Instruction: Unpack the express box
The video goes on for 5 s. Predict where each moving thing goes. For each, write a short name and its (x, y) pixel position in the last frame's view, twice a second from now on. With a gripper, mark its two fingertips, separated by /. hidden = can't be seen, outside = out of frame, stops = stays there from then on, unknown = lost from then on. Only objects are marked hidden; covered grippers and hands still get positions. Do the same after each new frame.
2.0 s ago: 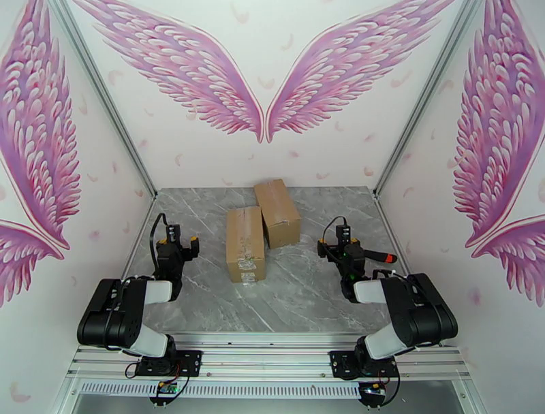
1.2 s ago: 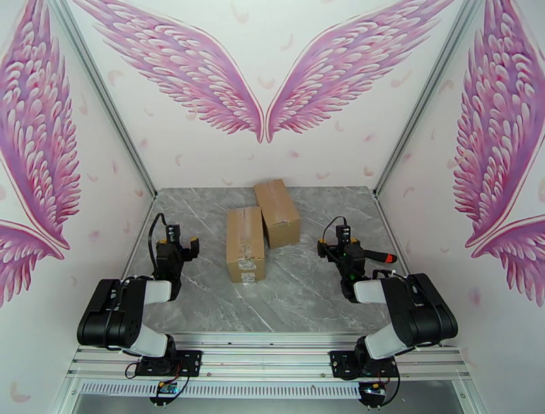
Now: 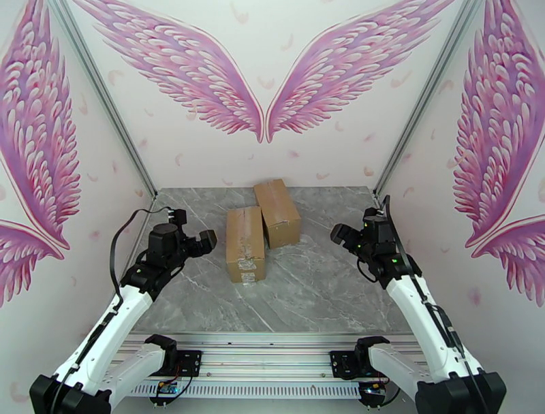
red and black utility knife: hidden hidden (376, 255) (376, 255) (374, 254) (368, 252) (363, 250) (359, 249) stops
left gripper: (177, 231)/(209, 234) (196, 240)/(228, 244) (206, 246)/(238, 250) (201, 247)/(234, 250) (201, 247)/(233, 251) stops
right gripper: (335, 230)/(367, 233) (344, 235)/(370, 249) (353, 239)/(373, 262) (362, 241)/(377, 263) (363, 242)/(375, 260) (358, 243)/(369, 259) (354, 245)/(364, 257) (347, 247)/(359, 257) (338, 248)/(356, 259) (346, 243)/(363, 256) (348, 244)/(362, 255)

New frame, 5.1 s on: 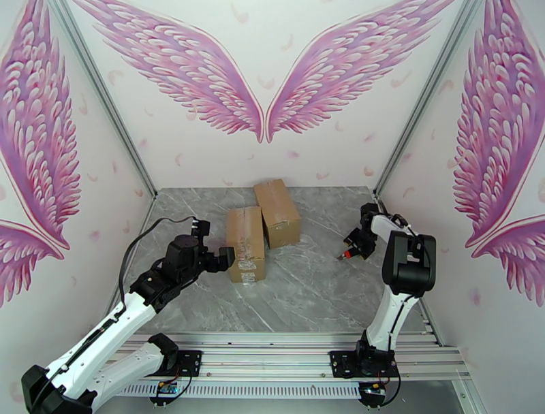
red and black utility knife: (357, 250) (358, 248) (354, 239) (340, 220) (329, 206) (328, 208) (327, 210) (326, 212) (323, 213) (321, 216) (323, 220)
left gripper: (198, 250)/(232, 255) (198, 251)/(232, 256) (212, 245)/(243, 252) (251, 227)/(277, 240) (285, 214)/(306, 230) (295, 218)/(312, 232) (305, 223)/(317, 233) (313, 226)/(321, 233) (311, 222)/(316, 229) stops
right gripper: (347, 244)/(361, 255) (353, 245)/(361, 251) (349, 238)/(356, 243) (334, 223)/(342, 226) (323, 212)/(331, 212) (322, 214)/(330, 214) (322, 216)/(329, 216) (323, 216)/(330, 215) (331, 208)/(340, 206) (336, 207)/(344, 207) (337, 210)/(343, 215)

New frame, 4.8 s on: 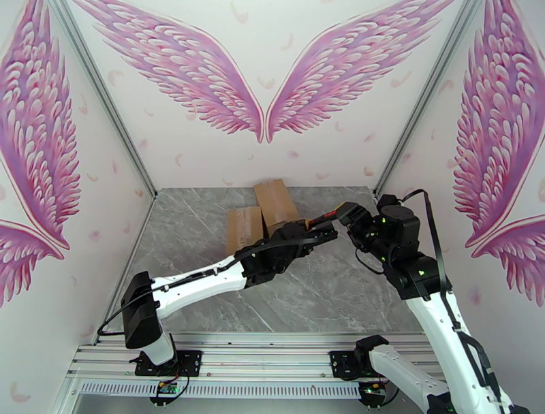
red and black utility knife: (320, 220) (326, 221) (321, 225) (313, 216) (301, 218) (297, 220) (300, 222) (305, 225) (302, 228) (286, 232) (270, 233)
left gripper: (307, 221)/(311, 227) (311, 221)/(315, 233) (295, 211)/(310, 245) (273, 204)/(291, 224) (280, 212)/(297, 235) (284, 216)/(297, 236) (286, 224)/(299, 239) (288, 224)/(300, 241) (265, 219)/(282, 238) (210, 235)/(238, 238) (216, 250)/(241, 253)
right gripper: (337, 209)/(344, 212) (336, 213)/(342, 219) (334, 215)/(339, 221) (315, 207)/(322, 211) (303, 207)/(310, 211) (296, 212)/(304, 214) (295, 217)/(303, 216) (294, 222)/(304, 220) (292, 223)/(301, 221) (280, 226)/(288, 225) (263, 230)/(271, 227)

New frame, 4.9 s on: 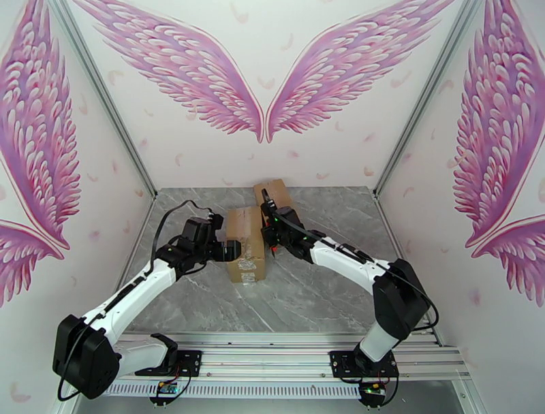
red and black utility knife: (271, 234) (266, 229) (266, 225) (266, 221) (252, 213) (243, 209) (238, 210) (236, 217) (234, 221) (235, 222) (236, 226)
taped cardboard box: (245, 244) (247, 246) (247, 251) (247, 255) (247, 256) (249, 260) (252, 266) stops
left gripper: (213, 248)/(238, 251) (227, 258)/(251, 262) (214, 245)/(235, 247) (201, 231)/(219, 232) (208, 228)/(222, 228) (217, 234)/(227, 235) (220, 244)/(229, 245) (220, 245)/(228, 246) (219, 243)/(227, 244) stops
right gripper: (264, 230)/(272, 227) (259, 227)/(267, 225) (259, 220)/(267, 218) (259, 213)/(267, 212) (245, 205)/(253, 203) (236, 201)/(244, 199) (232, 202)/(240, 200) (229, 208)/(236, 207) (227, 213)/(234, 211) stops

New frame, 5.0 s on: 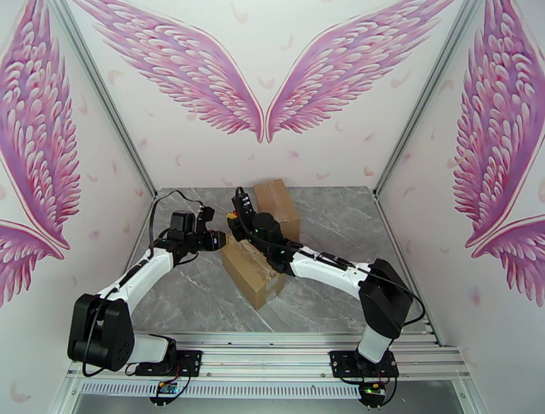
red and black utility knife: (236, 226) (237, 228) (238, 230) (239, 230) (242, 233) (251, 240) (261, 245) (273, 254) (280, 258) stops
left gripper: (218, 240)/(227, 241) (218, 240)/(227, 241) (219, 239)/(228, 240) (225, 237)/(232, 238) (224, 236)/(231, 237) (223, 235)/(230, 236) (221, 235)/(228, 236) (215, 239)/(222, 240) (214, 241)/(221, 242) (228, 244)/(235, 246) (230, 241)/(237, 244)
right gripper: (228, 216)/(236, 215) (230, 219)/(237, 218) (231, 221)/(238, 220) (231, 222)/(239, 220) (235, 225)/(243, 223) (244, 231)/(251, 230) (252, 239)/(260, 236) (264, 246)/(272, 244) (271, 250)/(279, 247) stops

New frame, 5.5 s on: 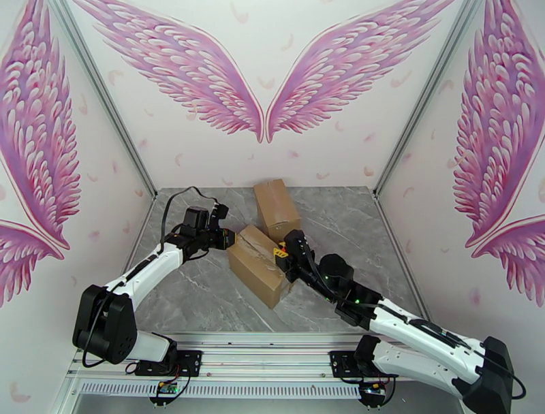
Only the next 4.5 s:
red and black utility knife: (284, 258) (292, 263) (297, 266) (297, 264) (295, 263) (302, 264) (299, 255) (294, 244) (301, 245) (307, 246)
left gripper: (229, 238)/(236, 239) (225, 239)/(232, 240) (221, 241)/(228, 242) (221, 242)/(228, 243) (229, 242)/(236, 244) (225, 239)/(232, 241) (224, 239)/(236, 246) (224, 239)/(244, 253) (244, 241)/(252, 267) (265, 244)/(261, 282)
right gripper: (274, 250)/(282, 248) (282, 255)/(290, 252) (288, 257)/(295, 254) (288, 256)/(296, 252) (287, 255)/(295, 251) (293, 255)/(301, 252) (293, 246)/(300, 244) (290, 235)/(298, 234) (299, 236)/(306, 237) (307, 237)/(313, 239)

